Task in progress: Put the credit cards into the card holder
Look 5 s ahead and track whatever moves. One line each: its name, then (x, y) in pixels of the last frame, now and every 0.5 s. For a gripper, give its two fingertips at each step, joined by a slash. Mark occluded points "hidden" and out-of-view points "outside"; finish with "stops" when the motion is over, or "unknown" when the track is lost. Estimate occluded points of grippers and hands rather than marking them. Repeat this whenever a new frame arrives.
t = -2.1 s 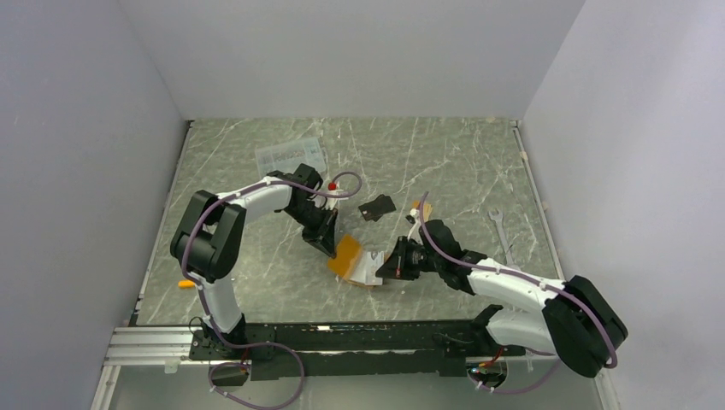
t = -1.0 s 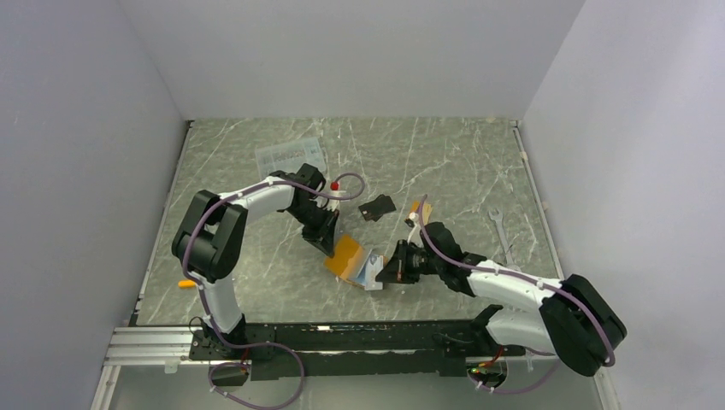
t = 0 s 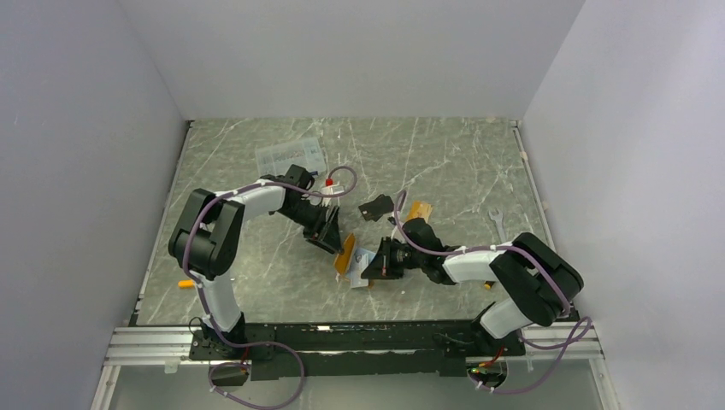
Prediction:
silver credit card: (360, 270) (354, 267) (348, 266) (344, 265) (361, 274) (374, 283) (377, 287) (376, 288) (375, 288) (372, 285) (369, 282)
robot's left gripper: (334, 251)/(343, 251) (333, 248)/(342, 248) (324, 248)/(333, 248) (323, 256)/(329, 256) (330, 259)/(331, 259) (335, 264)/(335, 264) stops
robot's right gripper: (362, 275)/(362, 276) (354, 269)/(354, 269) (345, 268)/(345, 268) (345, 270)/(346, 270) (366, 272)/(367, 272) (377, 286)/(377, 286) (380, 291)/(380, 291) (380, 293)/(380, 293) (379, 293)/(379, 293) (378, 294)/(378, 294) (373, 289)/(373, 289)

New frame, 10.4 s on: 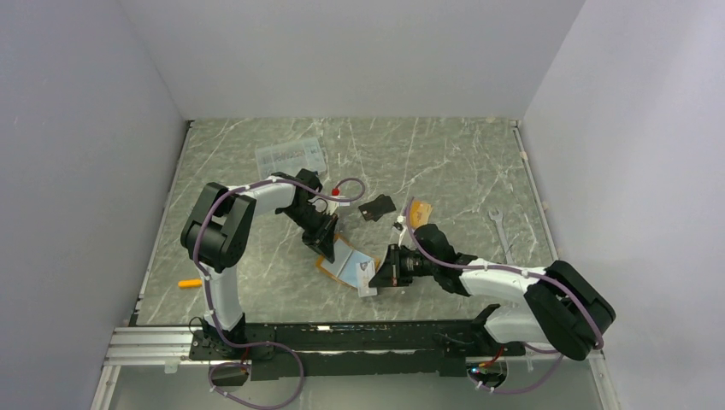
silver credit card: (366, 279) (374, 293) (373, 294) (373, 295) (372, 295) (372, 291) (367, 283) (360, 275) (354, 274) (354, 276) (356, 279)
robot's right gripper: (370, 284)/(370, 284) (377, 297)/(377, 297) (376, 297)/(376, 297) (377, 300)/(377, 300) (376, 299)/(376, 299) (374, 296)/(374, 296) (371, 287)/(371, 287) (361, 280)/(361, 280) (355, 278)/(356, 278) (358, 282)/(358, 282) (359, 284)/(359, 284)

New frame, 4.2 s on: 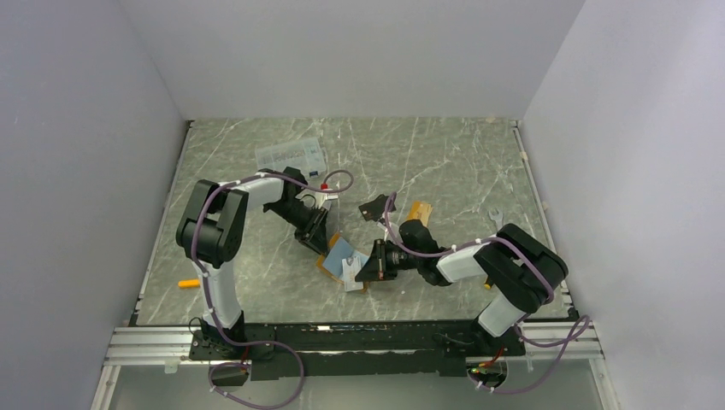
silver credit card: (352, 274) (354, 277) (356, 280) (353, 281) (352, 282) (358, 271) (353, 256) (356, 279) (357, 288) (358, 288) (358, 282)
robot's right gripper: (355, 278)/(355, 278) (359, 284)/(359, 284) (359, 284)/(359, 284) (355, 286)/(355, 286) (355, 287)/(355, 287) (361, 276)/(361, 276) (354, 259)/(354, 259) (357, 282)/(357, 282) (363, 298)/(363, 298) (363, 291)/(363, 291) (362, 287)/(362, 287)

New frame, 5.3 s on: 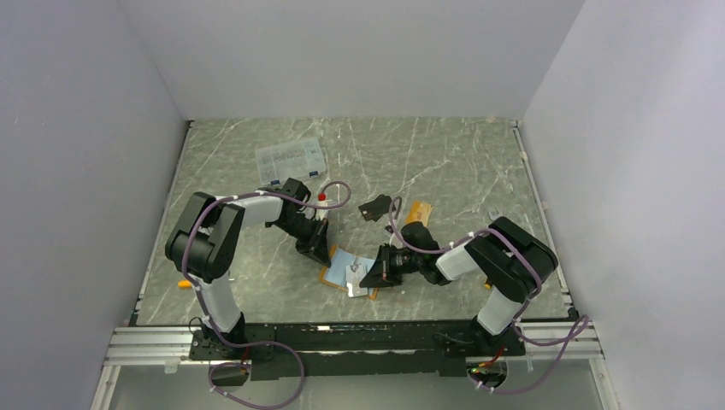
silver credit card: (357, 280) (355, 273) (353, 271) (350, 271) (347, 270) (346, 270) (346, 270) (343, 269) (339, 268) stops
robot's right gripper: (361, 284)/(361, 284) (359, 275)/(359, 275) (355, 276)/(355, 276) (349, 274)/(355, 277) (341, 274)/(358, 276) (337, 277)/(360, 277) (344, 279)/(367, 279) (339, 277)/(360, 275) (333, 272)/(353, 270) (327, 273)/(345, 270) (324, 271)/(341, 266)

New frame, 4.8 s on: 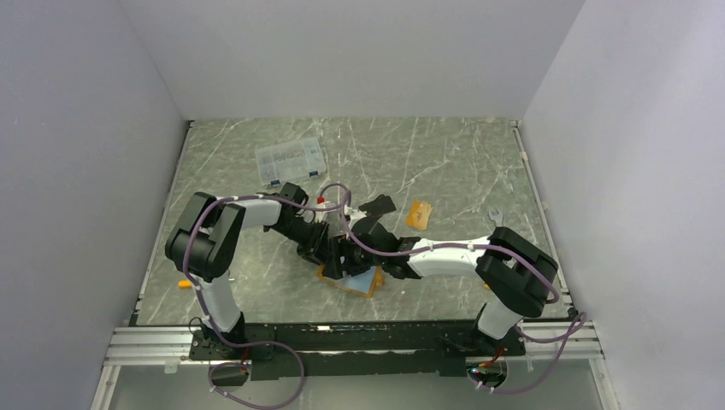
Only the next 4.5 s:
black credit cards: (377, 207) (377, 207) (377, 207) (377, 207) (377, 207) (377, 207) (377, 207) (375, 209) (369, 215) (365, 219)
robot's left gripper: (332, 268)/(334, 267) (324, 259)/(338, 259) (316, 222)/(331, 232) (327, 175)/(343, 191) (345, 177)/(361, 192) (335, 163)/(354, 175) (351, 186)/(368, 194) (345, 188)/(360, 193) (338, 198)/(353, 203) (338, 202)/(351, 214)
robot's right gripper: (323, 272)/(340, 267) (349, 258)/(367, 255) (370, 237)/(389, 239) (381, 216)/(406, 222) (386, 208)/(410, 217) (384, 202)/(407, 212) (379, 187)/(400, 197) (376, 187)/(392, 194) (363, 201)/(379, 207) (373, 205)/(391, 214)

